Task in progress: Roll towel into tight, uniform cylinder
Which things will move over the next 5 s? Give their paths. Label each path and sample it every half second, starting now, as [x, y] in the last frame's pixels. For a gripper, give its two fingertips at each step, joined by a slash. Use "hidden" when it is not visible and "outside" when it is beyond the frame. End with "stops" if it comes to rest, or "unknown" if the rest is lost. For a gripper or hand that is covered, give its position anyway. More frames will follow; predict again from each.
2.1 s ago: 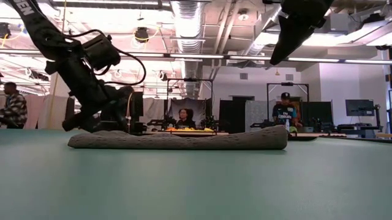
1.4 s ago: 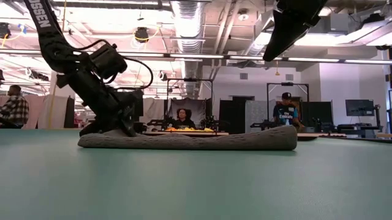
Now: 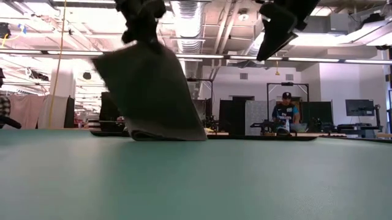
gray knit towel: [153, 93] [145, 77] [146, 70] [143, 84] [127, 102] [106, 125] [102, 139] [101, 142] [101, 142] [101, 142] [98, 137]
robot's left gripper: [160, 48]/[160, 48] [161, 37]/[161, 37] [157, 15]/[157, 15] [162, 23]/[162, 23] [159, 67]/[159, 67] [143, 95]/[141, 93] [133, 32]/[125, 23] [99, 62]/[95, 58] [100, 57]/[96, 53] stops
robot's right gripper: [256, 59]/[261, 58] [258, 54]/[263, 54] [256, 58]/[260, 57] [255, 58]/[260, 58] [256, 51]/[261, 51] [263, 42]/[264, 47] [233, 31]/[227, 37] [155, 95]/[156, 85] [145, 114]/[147, 106] [142, 139]/[145, 129] [147, 140]/[150, 134]

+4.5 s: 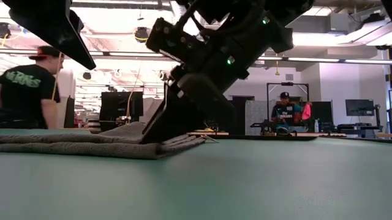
gray knit towel: [101, 142] [98, 137] [95, 132] [93, 129] [97, 130] [101, 131] [107, 136] [122, 157] stops
robot's left gripper: [99, 57]/[95, 53] [98, 57]/[94, 53] [99, 57]/[94, 53] [99, 57]/[95, 53] [84, 72]/[76, 64] [62, 89]/[54, 81] [55, 84]/[49, 78] [54, 82]/[48, 76] [81, 76]/[76, 72] [79, 29]/[72, 17] [87, 26]/outside
robot's right gripper: [142, 139]/[145, 129] [147, 140]/[150, 134] [146, 103]/[146, 103] [147, 75]/[147, 75] [155, 68]/[154, 69] [187, 6]/[185, 12] outside [210, 60]/[190, 88] [215, 124]/[218, 121] [211, 100]/[224, 104] [206, 134]/[222, 134]

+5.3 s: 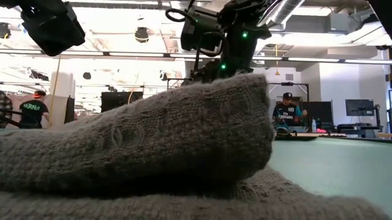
gray knit towel: [123, 159] [123, 159] [129, 161] [138, 160] [140, 159] [140, 159] [140, 159] [139, 159] [140, 162] [149, 167] [166, 165]
robot's left gripper: [87, 28]/[71, 0] [87, 28]/[71, 0] [86, 32]/[71, 7] [87, 33]/[72, 9] [87, 34]/[73, 9] [86, 36]/[72, 13] [86, 36]/[72, 13] [87, 36]/[73, 13] [87, 36]/[73, 13] [87, 46]/[71, 21] [75, 60]/[50, 30]
robot's right gripper: [202, 135]/[218, 135] [203, 146]/[216, 147] [206, 142]/[208, 143] [195, 119]/[197, 120] [196, 120]/[199, 120] [195, 121]/[199, 121] [195, 121]/[202, 122] [204, 125]/[205, 124] [220, 100]/[221, 100] [261, 89]/[261, 89] [290, 98]/[290, 98]

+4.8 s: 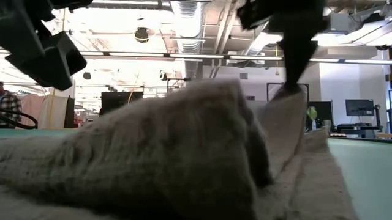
gray knit towel: [162, 165] [171, 165] [175, 165] [175, 165] [175, 165] [175, 165] [175, 165] [175, 164] [175, 164] [175, 138] [190, 122]
robot's left gripper: [74, 69]/[50, 42] [72, 61]/[45, 30] [73, 61]/[46, 30] [71, 60]/[43, 29] [72, 57]/[43, 25] [73, 59]/[44, 29] [80, 58]/[55, 28] stops
robot's right gripper: [290, 89]/[290, 88] [319, 116]/[319, 115] [347, 130]/[346, 123] [329, 91]/[322, 85] outside/[282, 3] [368, 81]/[265, 69] outside/[246, 116] [352, 149]/[217, 94] [267, 136]/[195, 98] [203, 104]/[195, 100] outside

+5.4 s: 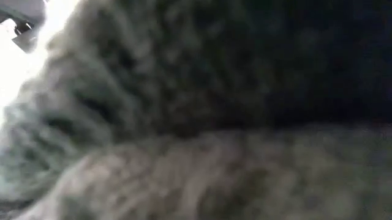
gray knit towel: [211, 125] [214, 130] [214, 131] [213, 142] [207, 157] [197, 155] [187, 152] [180, 151] [178, 151] [179, 151] [183, 152]
robot's left gripper: [85, 41]/[59, 4] [94, 21]/outside [96, 15]/outside [94, 15]/outside [115, 28]/outside [147, 54]/[133, 38] [122, 40]/[89, 19] [127, 43]/[95, 21] [130, 47]/[100, 28] [92, 96]/[55, 109] [79, 115]/[45, 147]
robot's right gripper: outside/[353, 15] outside [291, 95]/[287, 93] [236, 141]/[236, 141] [222, 157]/[222, 157] [240, 82]/[239, 82] [316, 108]/[259, 93] [295, 202]/[241, 146] [251, 172]/[248, 166] [291, 161]/[289, 158] [297, 163]/[295, 161]

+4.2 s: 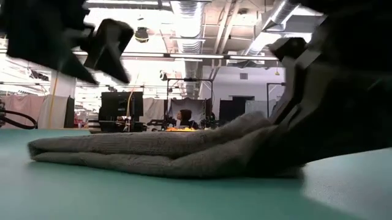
gray knit towel: [178, 151] [181, 152] [184, 152] [187, 153] [211, 132] [235, 111] [254, 97] [254, 111] [254, 125] [254, 135] [251, 134]
robot's left gripper: [132, 66]/[106, 65] [48, 114]/outside [77, 113]/[40, 146] [95, 117]/[56, 149] [72, 122]/[70, 124] [61, 54]/[60, 54] [126, 33]/[125, 33] [131, 24]/[131, 24] [132, 93]/[132, 92] [130, 104]/[129, 104] [115, 146]/[107, 144]
robot's right gripper: [257, 166]/[256, 164] [297, 164]/[294, 161] [299, 165]/[297, 163] [295, 165]/[293, 162] [313, 144]/[310, 143] [377, 72]/[373, 74] outside outside outside outside outside

